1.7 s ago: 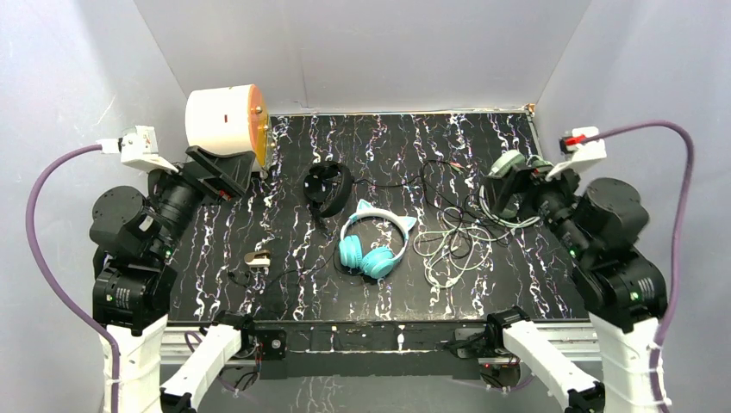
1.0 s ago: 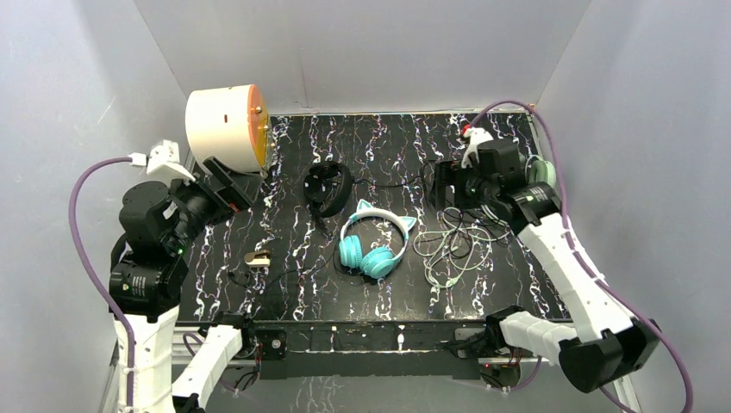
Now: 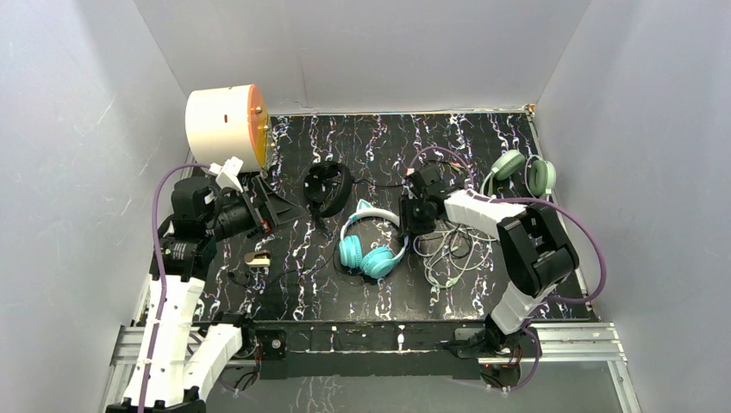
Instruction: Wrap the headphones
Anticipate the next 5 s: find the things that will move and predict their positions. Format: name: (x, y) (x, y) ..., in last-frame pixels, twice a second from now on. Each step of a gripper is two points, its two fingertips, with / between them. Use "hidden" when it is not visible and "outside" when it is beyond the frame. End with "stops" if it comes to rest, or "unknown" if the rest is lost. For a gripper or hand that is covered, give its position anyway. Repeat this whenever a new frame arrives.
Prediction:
teal cat-ear headphones: (372, 244) (376, 225) (378, 210) (369, 229) (366, 237) (361, 226) (353, 198) (341, 146) (332, 99) (326, 92) (322, 85)
black headphone cable: (286, 275) (301, 274) (314, 274) (317, 277) (319, 283) (327, 280) (335, 266) (345, 235) (358, 214) (355, 206) (355, 201)
robot's left gripper: (288, 223)/(306, 211) (309, 229)/(327, 218) (307, 172)/(330, 163) (335, 199)/(358, 199) (329, 214)/(350, 216) (335, 218)/(337, 218) (304, 205)/(307, 205) (292, 145)/(294, 143) (284, 122)/(287, 120) (284, 118)/(286, 116) (281, 115)/(283, 113)
robot's right gripper: (399, 235)/(410, 235) (415, 208)/(417, 207) (389, 173)/(391, 170) (371, 195)/(372, 192) (368, 201)/(368, 199) (363, 193)/(367, 183) (390, 153)/(425, 137) (416, 185)/(439, 180) (372, 217)/(384, 199) (359, 224)/(367, 203) (347, 221)/(353, 206)

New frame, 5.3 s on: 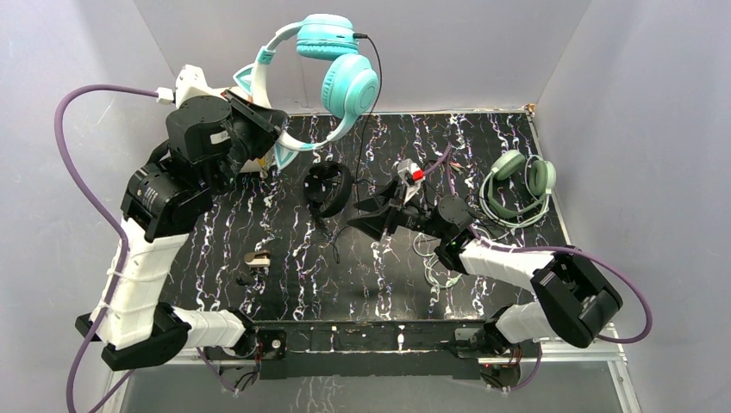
teal cat-ear headphones: (320, 82) (351, 101) (384, 138) (372, 187) (362, 233) (369, 235) (360, 243) (340, 214) (340, 180) (340, 146) (341, 118)
black headphone cable: (355, 200) (371, 208) (400, 217) (398, 220) (396, 221) (402, 205) (395, 194) (385, 173) (373, 169) (361, 166) (352, 161)
robot's left gripper: (281, 115)/(283, 112) (305, 115)/(307, 113) (381, 128)/(382, 128) (393, 191)/(393, 191) (368, 199)/(369, 201) (351, 211)/(352, 212) (329, 211)/(331, 212) (292, 187)/(295, 187) (288, 144)/(291, 144) (299, 140)/(302, 139) (295, 127)/(297, 126)
robot's right gripper: (347, 218)/(352, 204) (350, 210)/(350, 210) (370, 226)/(370, 226) (391, 184)/(391, 184) (408, 190)/(408, 190) (403, 141)/(403, 141) (400, 132)/(400, 132) (390, 147)/(390, 147) (373, 190)/(373, 190) (360, 202)/(360, 202) (369, 229)/(384, 207)

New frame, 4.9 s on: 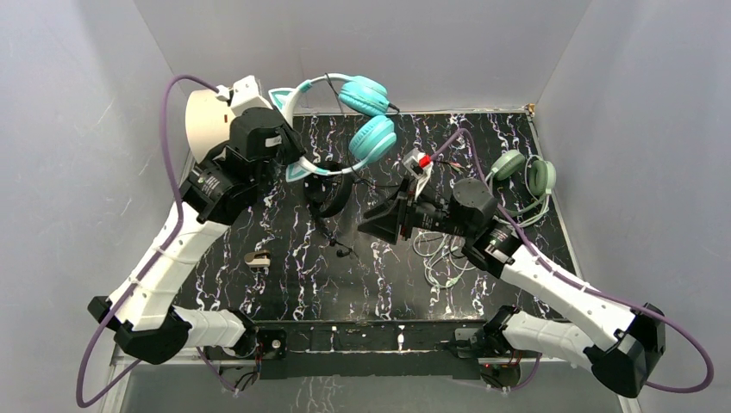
teal cat-ear headphones: (340, 121) (341, 109) (342, 98) (343, 86) (318, 65) (337, 91) (318, 110) (310, 116) (340, 182) (350, 217) (350, 227)
black headphone cable: (353, 163) (351, 156) (348, 148) (346, 141) (320, 137) (339, 160) (334, 176) (330, 181) (360, 206) (371, 204) (368, 195)
robot's left gripper: (296, 135)/(298, 134) (292, 122)/(295, 121) (298, 111)/(301, 110) (300, 110)/(302, 108) (287, 97)/(290, 95) (267, 79)/(269, 77) (300, 115)/(303, 114) (233, 130)/(236, 128) (293, 147)/(296, 146) (313, 210)/(317, 212) (318, 206)/(321, 208)
robot's right gripper: (357, 224)/(364, 213) (369, 230)/(381, 206) (356, 242)/(362, 214) (346, 241)/(349, 216) (357, 243)/(357, 243) (374, 249)/(374, 249) (404, 212)/(404, 212) (409, 225)/(409, 225) (407, 221)/(407, 221) (424, 174)/(424, 174) (402, 146)/(402, 146)

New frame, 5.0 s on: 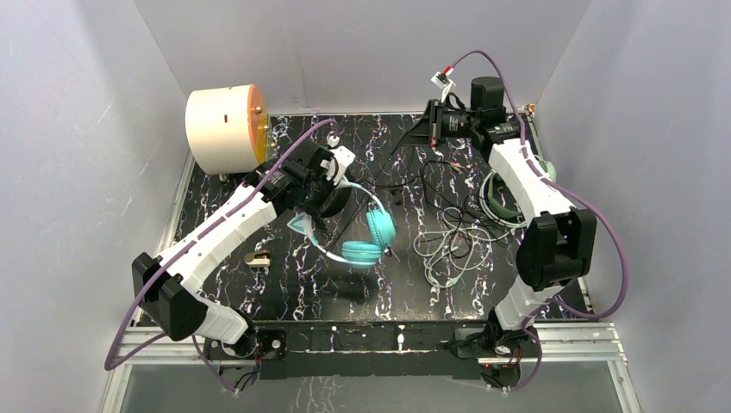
teal cat-ear headphones: (349, 227) (343, 196) (344, 167) (355, 137) (359, 109) (357, 109) (355, 110) (352, 112) (349, 113) (348, 112) (344, 115)
black headphone cable: (368, 195) (358, 185) (352, 174) (354, 154) (354, 131) (351, 128) (348, 126) (345, 128) (344, 129) stops
robot's left gripper: (315, 204)/(318, 207) (297, 186)/(300, 188) (298, 153)/(303, 154) (309, 135)/(313, 134) (313, 118)/(317, 117) (312, 123)/(316, 121) (310, 126)/(314, 125) (306, 129)/(310, 128) stops
robot's right gripper: (398, 141)/(398, 141) (378, 164)/(378, 164) (347, 188)/(347, 188) (346, 197)/(346, 197) (353, 210)/(353, 210) (347, 216)/(349, 214) (341, 225)/(350, 214) (353, 232)/(367, 213) (346, 220)/(358, 202) (343, 219)/(351, 205) (348, 210)/(348, 210)

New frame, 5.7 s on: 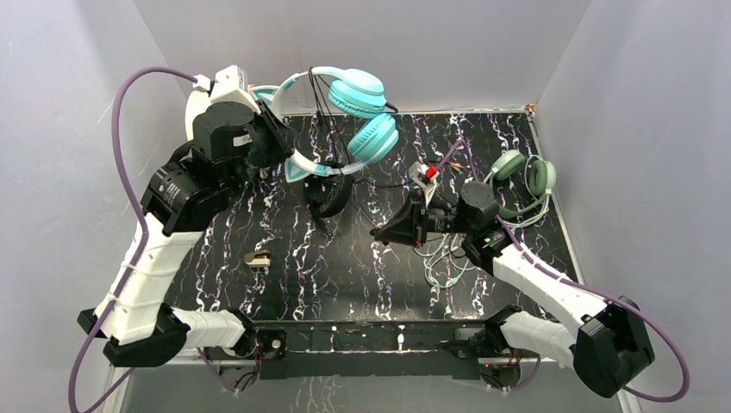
teal cat-ear headphones: (338, 120) (346, 160) (359, 211) (355, 232) (358, 240) (360, 234) (361, 225) (359, 219) (368, 211) (377, 211) (373, 205)
black headphone cable: (335, 137) (345, 168) (358, 206) (358, 222) (358, 232) (360, 222) (361, 211) (360, 207) (366, 210) (373, 221) (365, 216)
robot's left gripper: (289, 132)/(293, 130) (293, 131)/(297, 130) (327, 174)/(330, 176) (329, 194)/(331, 197) (334, 195)/(335, 199) (332, 184)/(334, 187) (327, 176)/(330, 178) (318, 175)/(320, 178) (325, 202)/(329, 203) (341, 201)/(345, 201) (328, 211)/(331, 210)
robot's right gripper: (374, 234)/(374, 234) (379, 246)/(379, 246) (395, 216)/(395, 216) (397, 204)/(397, 204) (393, 221)/(393, 221) (388, 212)/(388, 212) (392, 194)/(393, 194) (395, 196)/(398, 195) (404, 208)/(418, 202) (403, 227)/(420, 217) (414, 209)/(435, 192)

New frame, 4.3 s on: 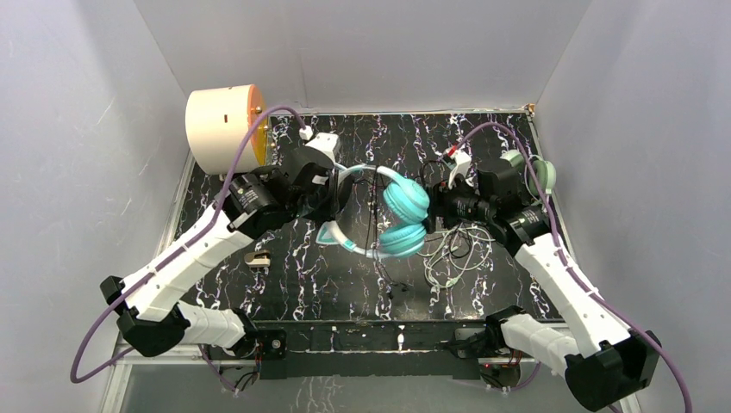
teal cat-ear headphones: (378, 213) (374, 207) (366, 202) (353, 200) (361, 192) (370, 186) (378, 183) (380, 183) (380, 183) (378, 190) (370, 191)
black headphone cable: (376, 222) (368, 217) (356, 213) (342, 210) (350, 203) (356, 194) (363, 189) (364, 189) (363, 189) (363, 195) (360, 197)
robot's left gripper: (334, 206)/(338, 207) (339, 207)/(343, 206) (309, 218)/(313, 217) (300, 212)/(304, 211) (309, 204)/(313, 204) (321, 196)/(324, 196) (330, 194)/(333, 193) (332, 195)/(336, 194) (332, 195)/(335, 194) (331, 195)/(334, 195) (335, 204)/(338, 204)
robot's right gripper: (405, 220)/(424, 211) (407, 222)/(427, 210) (418, 207)/(441, 189) (402, 218)/(421, 222) (392, 227)/(402, 257) (358, 239)/(370, 269) (352, 241)/(359, 264) (347, 247)/(352, 262) (350, 246)/(356, 268) (353, 252)/(355, 261) (374, 240)/(374, 240)

